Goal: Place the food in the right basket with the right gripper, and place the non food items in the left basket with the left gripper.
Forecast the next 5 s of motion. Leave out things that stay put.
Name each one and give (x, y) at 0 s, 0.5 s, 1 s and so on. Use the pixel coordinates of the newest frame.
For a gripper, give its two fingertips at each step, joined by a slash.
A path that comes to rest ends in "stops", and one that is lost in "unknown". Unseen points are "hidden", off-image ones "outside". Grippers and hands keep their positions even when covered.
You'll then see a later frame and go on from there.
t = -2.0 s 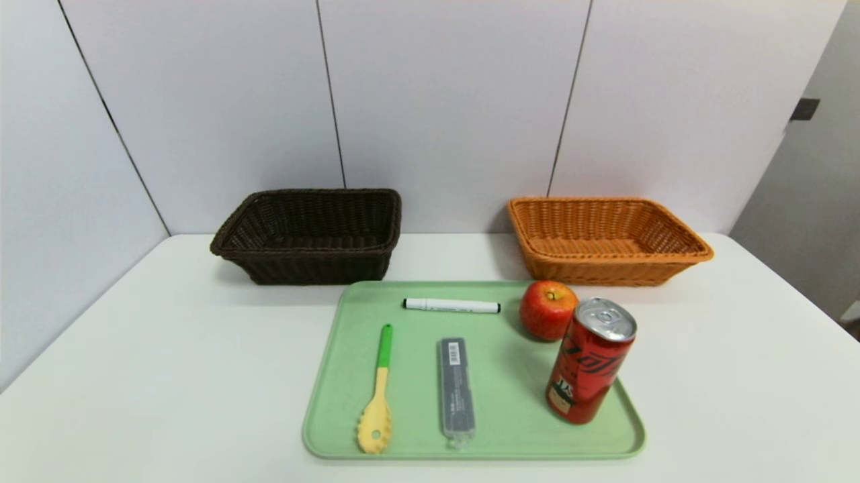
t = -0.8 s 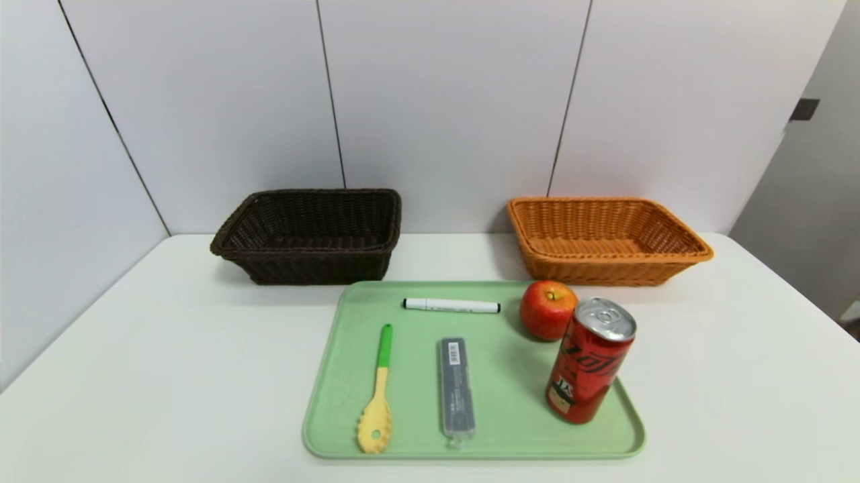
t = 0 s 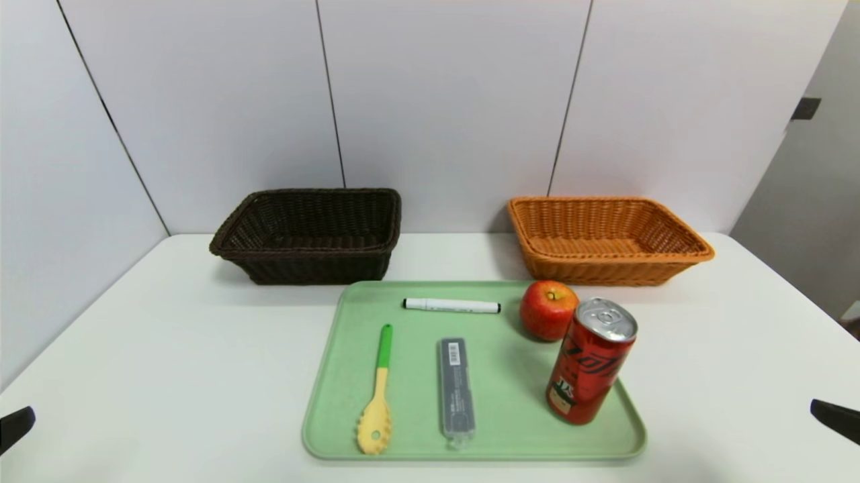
red soda can: (591, 361) (591, 361) (591, 361) (591, 361) (591, 361) (591, 361) (591, 361) (591, 361) (590, 360) (593, 354) (605, 296)
robot's left gripper: outside/(16, 414) outside/(71, 368) (34, 341)/(118, 348) (62, 346)/(144, 351) (61, 340)/(143, 346) (57, 330)/(138, 336) (58, 334)/(140, 339) (59, 336)/(140, 340) (59, 338)/(140, 342) (58, 337)/(139, 342) (55, 330)/(137, 335)
robot's right gripper: (823, 417)/outside outside/(802, 410) (710, 477)/(746, 401) (639, 434)/(681, 371) (588, 403)/(633, 351) (554, 372)/(605, 330) (545, 377)/(594, 335) (538, 364)/(589, 326) (544, 361)/(584, 331) (551, 358)/(580, 335) (552, 303)/(583, 286)

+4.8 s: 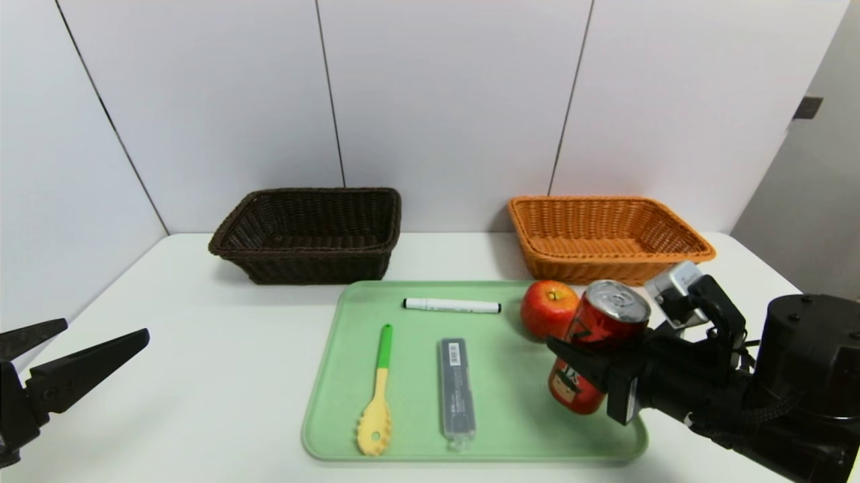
red soda can: (598, 346) (616, 221) (615, 148) (603, 118) (586, 157) (573, 191) (567, 207) stops
robot's left gripper: (55, 331)/(137, 336) (53, 321)/(135, 326) (57, 316)/(138, 320) (70, 318)/(150, 321) (83, 315)/(162, 318) (89, 303)/(168, 304) (93, 301)/(171, 302) (95, 304)/(172, 305) (95, 303)/(172, 304) (96, 304)/(173, 305) (73, 328)/(155, 328)
robot's right gripper: (555, 343)/(585, 322) (560, 213)/(592, 208) (591, 103)/(624, 106) (576, 114)/(606, 116) (562, 160)/(588, 161) (556, 183)/(581, 184) (552, 196)/(577, 196) (550, 198)/(575, 197) (544, 201)/(579, 198) (553, 181)/(598, 178) (567, 158)/(625, 154)

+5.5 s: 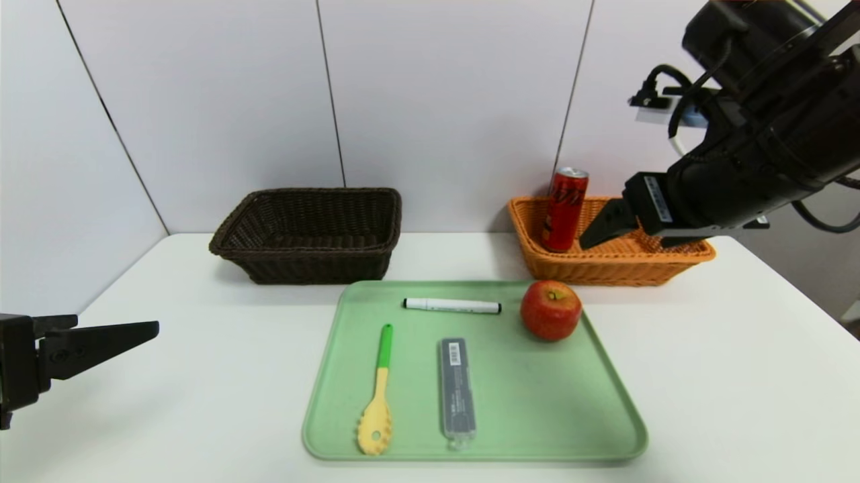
red apple: (550, 310) (550, 310) (550, 310) (550, 310) (550, 310) (550, 310) (550, 308) (548, 288) (588, 201) (644, 179) (641, 197)
robot's left gripper: (64, 325)/(146, 327) (63, 327)/(145, 328) (70, 324)/(152, 326) (73, 325)/(154, 328) (81, 327)/(160, 332) (81, 328)/(160, 333) (79, 328)/(158, 333) (74, 327)/(153, 332) (72, 329)/(152, 334) (75, 329)/(155, 334) (80, 329)/(159, 334)
robot's right gripper: (592, 243)/(671, 240) (556, 268)/(633, 273) (538, 292)/(609, 295) (528, 301)/(596, 306) (522, 306)/(588, 313) (518, 310)/(584, 316) (525, 312)/(573, 316) (519, 294)/(569, 300) (551, 204)/(602, 210) (624, 171)/(675, 178) (622, 194)/(666, 204)

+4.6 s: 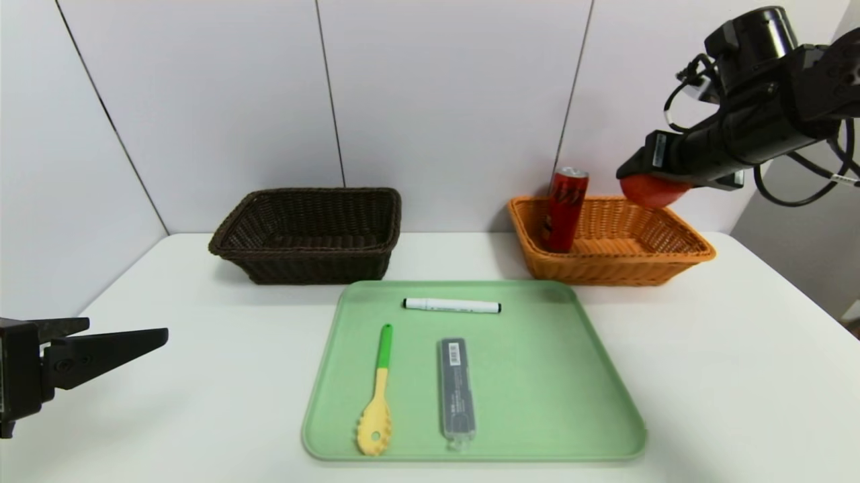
red apple: (656, 177) (638, 202) (619, 223) (611, 231) stops
robot's left gripper: (76, 328)/(155, 334) (81, 329)/(160, 334) (88, 330)/(166, 334) (93, 330)/(171, 334) (89, 327)/(167, 332) (79, 325)/(158, 331) (67, 326)/(147, 331) (36, 345)/(121, 353) (30, 342)/(115, 351) (97, 295)/(187, 310) (242, 283)/(328, 290)
robot's right gripper: (629, 176)/(678, 184) (618, 200)/(661, 210) (602, 220)/(640, 230) (595, 226)/(637, 237) (595, 219)/(644, 231) (612, 166)/(670, 179) (581, 145)/(652, 157) (529, 208)/(610, 216) (591, 241)/(685, 231) (761, 317)/outside (800, 352)/outside

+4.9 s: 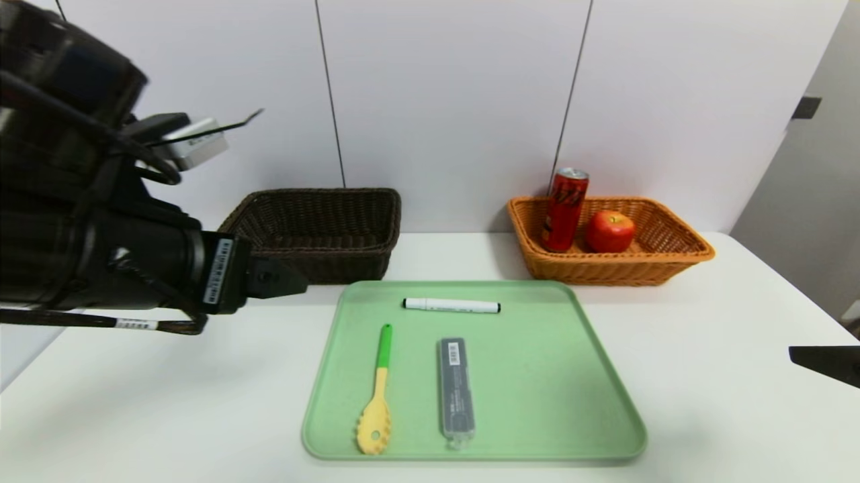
robot's left gripper: (210, 272)/(296, 281) (301, 301)/(386, 304) (337, 335)/(414, 346) (348, 352)/(422, 364) (350, 359)/(421, 369) (354, 357)/(424, 365) (352, 359)/(422, 366) (350, 360)/(420, 368) stops
robot's right gripper: (811, 361)/outside (791, 351)/outside (800, 350)/outside (799, 355)/outside (801, 356)/outside (802, 357)/outside (802, 357)/outside (796, 346)/outside stops

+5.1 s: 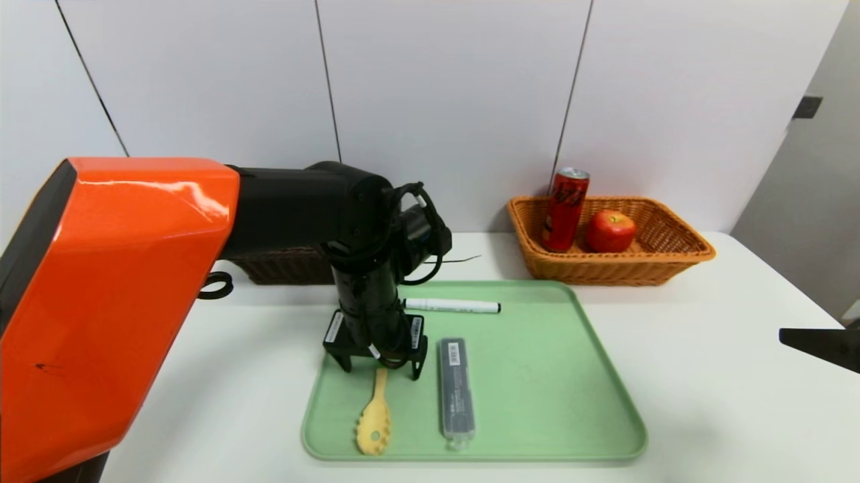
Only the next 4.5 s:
yellow pasta spoon with green handle: (378, 397) (373, 398) (374, 392) (393, 352) (402, 239) (366, 226) (330, 213) (307, 210) (313, 239) (314, 248)
robot's left gripper: (351, 366)/(416, 372) (378, 371)/(384, 371) (382, 365)/(386, 366) (400, 328)/(404, 328) (398, 219)/(402, 217) (317, 169)/(320, 166) (288, 188)/(290, 185) (291, 203)/(292, 200) (296, 227)/(302, 214) (289, 228)/(307, 193)
robot's right gripper: (799, 343)/outside (804, 342)/outside (807, 342)/outside (805, 345)/outside (802, 349)/outside (801, 354)/outside (799, 367)/outside (802, 377)/outside (800, 381)/outside (800, 385)/outside

